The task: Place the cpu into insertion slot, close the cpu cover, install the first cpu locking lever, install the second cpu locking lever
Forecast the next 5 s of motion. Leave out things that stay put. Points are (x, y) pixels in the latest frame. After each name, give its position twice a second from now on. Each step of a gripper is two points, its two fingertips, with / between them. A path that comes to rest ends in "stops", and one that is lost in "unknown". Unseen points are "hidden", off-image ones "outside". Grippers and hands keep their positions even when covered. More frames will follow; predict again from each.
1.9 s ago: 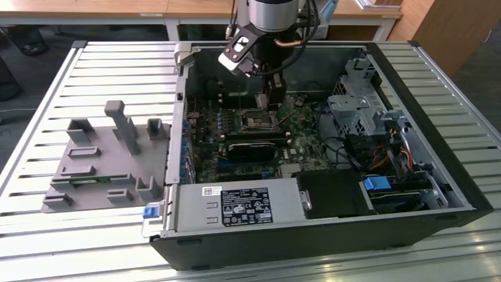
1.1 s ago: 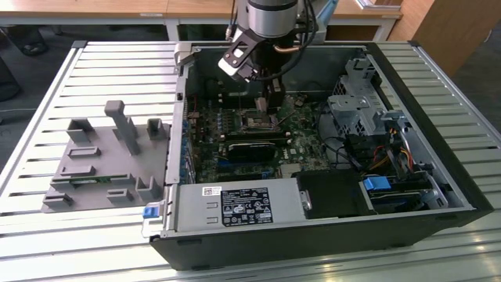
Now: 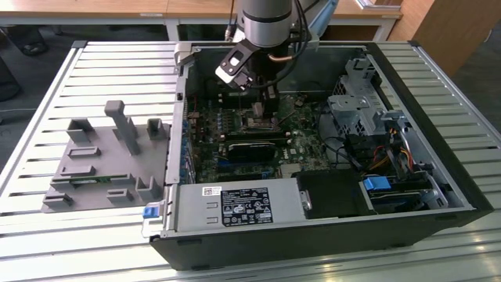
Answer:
silver CPU chip: (263, 110) (262, 111) (261, 112) (260, 114) (259, 116) stops
gripper: (270, 130)/(266, 116) (269, 131)/(265, 116) (268, 132)/(264, 118) (266, 134)/(263, 120) (265, 135)/(262, 121) (264, 136)/(261, 122) stops

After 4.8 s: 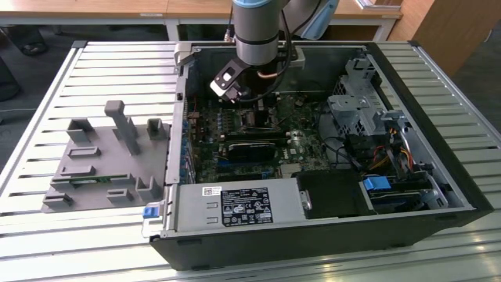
gripper: (262, 138)/(260, 124) (262, 138)/(260, 124) (262, 138)/(260, 124) (262, 139)/(260, 124) (263, 140)/(259, 122) (262, 140)/(259, 121) (263, 138)/(259, 120) (263, 136)/(260, 118) (262, 133)/(260, 119) (261, 129)/(260, 122) (260, 125)/(260, 125)

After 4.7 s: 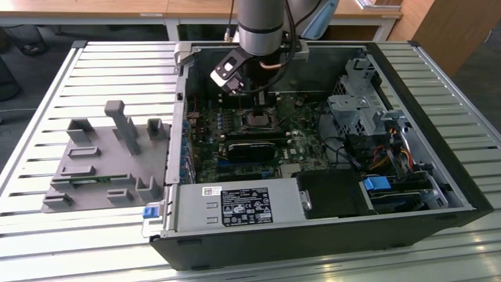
gripper: (261, 128)/(260, 123) (260, 125)/(260, 125) (260, 124)/(260, 123) (260, 123)/(259, 123) (260, 122)/(260, 121) (260, 120)/(260, 120) (260, 120)/(260, 119) stops

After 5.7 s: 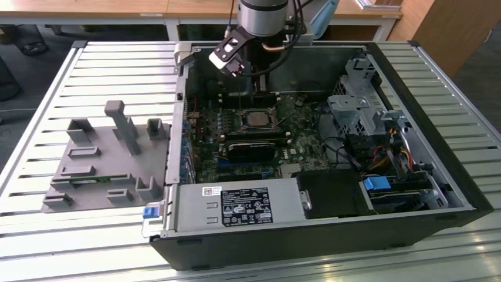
gripper: (260, 115)/(260, 114) (260, 114)/(260, 114) (260, 113)/(260, 113) (260, 112)/(260, 111) (260, 110)/(260, 109) (260, 110)/(260, 109) (260, 111)/(260, 111) (261, 110)/(261, 110) (262, 108)/(262, 107) (269, 107)/(269, 107) (273, 108)/(273, 107)

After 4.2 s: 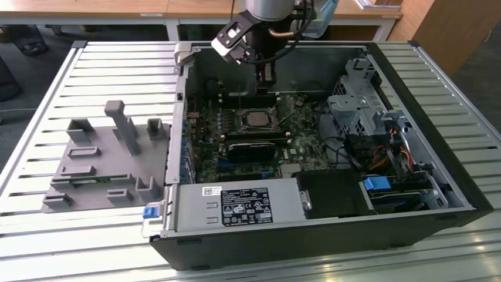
gripper: (265, 107)/(265, 107) (270, 107)/(270, 107) (276, 108)/(276, 108) (282, 108)/(282, 108) (284, 108)/(284, 108) (286, 109)/(286, 109) (288, 109)/(288, 109) (289, 109)/(289, 109) (291, 109)/(291, 109) (294, 109)/(294, 109) (297, 109)/(297, 109)

